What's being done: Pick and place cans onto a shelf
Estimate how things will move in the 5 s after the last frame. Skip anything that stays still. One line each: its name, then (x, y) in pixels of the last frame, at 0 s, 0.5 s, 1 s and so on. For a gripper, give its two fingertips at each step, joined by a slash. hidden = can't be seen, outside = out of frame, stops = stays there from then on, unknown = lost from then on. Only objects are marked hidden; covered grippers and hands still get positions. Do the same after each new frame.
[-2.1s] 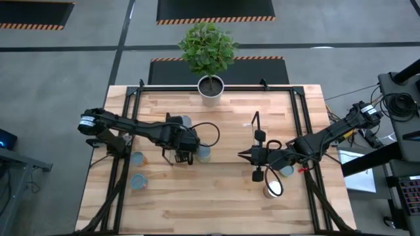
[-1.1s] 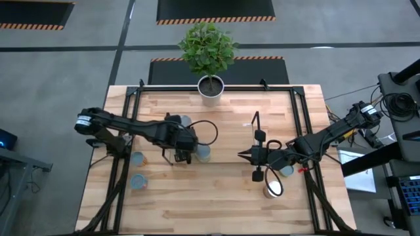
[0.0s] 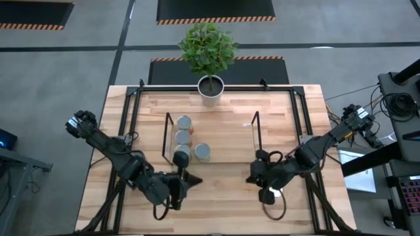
orange-labeled can: (272, 190) (272, 190) hidden hidden hidden (266, 197) (248, 185) (226, 148) (219, 130) (216, 133) (214, 136)
robot's left gripper: (202, 180)/(202, 180) (205, 180)/(205, 180) (206, 180)/(206, 180) (206, 180)/(206, 180) (206, 180)/(206, 180) (205, 180)/(205, 180) (198, 170)/(198, 170) (192, 165)/(192, 165) stops
robot's right gripper: (246, 181)/(246, 181) (280, 185)/(280, 185) (277, 190)/(284, 184) (271, 196)/(283, 185) (269, 196)/(281, 185) (271, 198)/(281, 189) (250, 195)/(256, 182) (232, 153)/(236, 139) (222, 134)/(225, 121) (215, 140)/(217, 127) (214, 141)/(215, 126)

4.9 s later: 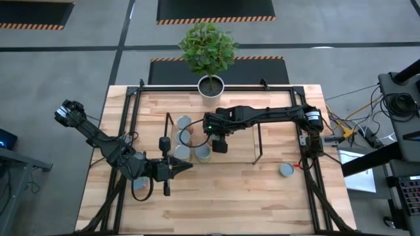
orange-labeled can: (215, 136) (214, 136) (214, 136) (210, 137) (205, 138) stops
robot's right gripper: (214, 141)/(216, 127) (215, 138)/(217, 123) (226, 132)/(227, 127) (219, 131)/(219, 131) (213, 131)/(213, 131) (212, 131)/(212, 131) (210, 131)/(210, 131) (212, 130)/(212, 130) (215, 148)/(215, 148) (211, 150)/(211, 149) (211, 149)/(211, 149)

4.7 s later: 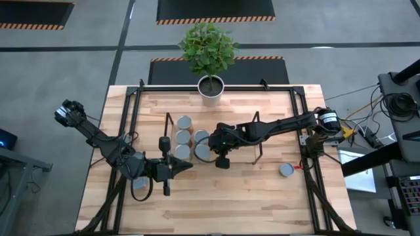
robot's left gripper: (193, 165)/(193, 165) (193, 165)/(193, 165) (193, 165)/(193, 165) (193, 165)/(193, 165) (184, 153)/(184, 153) (158, 168)/(158, 168) (140, 163)/(140, 163) (138, 161)/(139, 161) (132, 160)/(142, 160) (129, 158)/(144, 159) (129, 157)/(144, 157)
robot's right gripper: (210, 149)/(211, 149) (213, 150)/(213, 150) (233, 174)/(233, 173) (246, 173)/(246, 173) (238, 177)/(238, 177) (245, 173)/(245, 172) (253, 173)/(253, 173) stops

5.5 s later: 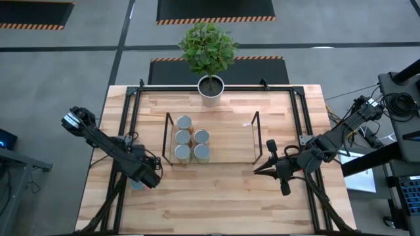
yellow-labeled can: hidden hidden hidden hidden (159, 163) (181, 160) (203, 155) (217, 151) (227, 151) (229, 154) (230, 155)
robot's left gripper: (135, 162)/(149, 162) (135, 161)/(148, 160) (137, 160)/(148, 159) (140, 165)/(152, 165) (146, 166)/(159, 167) (170, 163)/(183, 168) (201, 154)/(213, 162) (207, 150)/(219, 157) (220, 150)/(231, 158) (223, 151)/(234, 159) (223, 153)/(233, 161)
robot's right gripper: (254, 173)/(254, 173) (254, 173)/(254, 172) (254, 173)/(254, 172) (254, 173)/(254, 172) (256, 171)/(256, 171) (257, 170)/(257, 170) (261, 167)/(261, 167) (269, 160)/(269, 160) stops

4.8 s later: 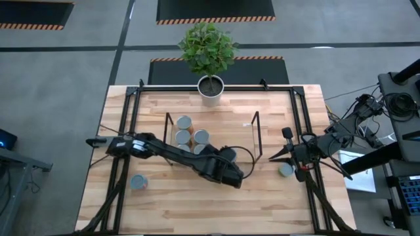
robot's left gripper: (223, 153)/(233, 161) (223, 153)/(232, 161) (223, 151)/(232, 159) (223, 150)/(233, 158) (223, 150)/(234, 159) (228, 150)/(238, 160) (237, 169)/(235, 182) (227, 170)/(225, 177) (220, 162)/(219, 167) (202, 147)/(203, 151) (200, 146)/(200, 150)
robot's right gripper: (269, 160)/(269, 160) (269, 160)/(269, 160) (269, 160)/(269, 160) (269, 160)/(269, 160) (269, 160)/(269, 160) (269, 160)/(269, 160) (267, 156)/(267, 156) (262, 160)/(262, 160) (254, 157)/(254, 156) (240, 147)/(240, 147) (229, 151)/(229, 151)

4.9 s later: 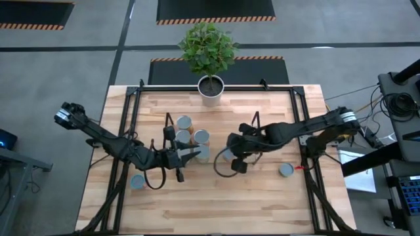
robot's right gripper: (230, 150)/(230, 150) (230, 149)/(230, 149) (229, 148)/(229, 148) (227, 148)/(227, 148) (222, 149)/(222, 149) (223, 154)/(223, 154) (224, 156)/(224, 155) (225, 158)/(225, 158) (226, 168)/(226, 168) (227, 166)/(227, 166) (226, 163)/(226, 163)

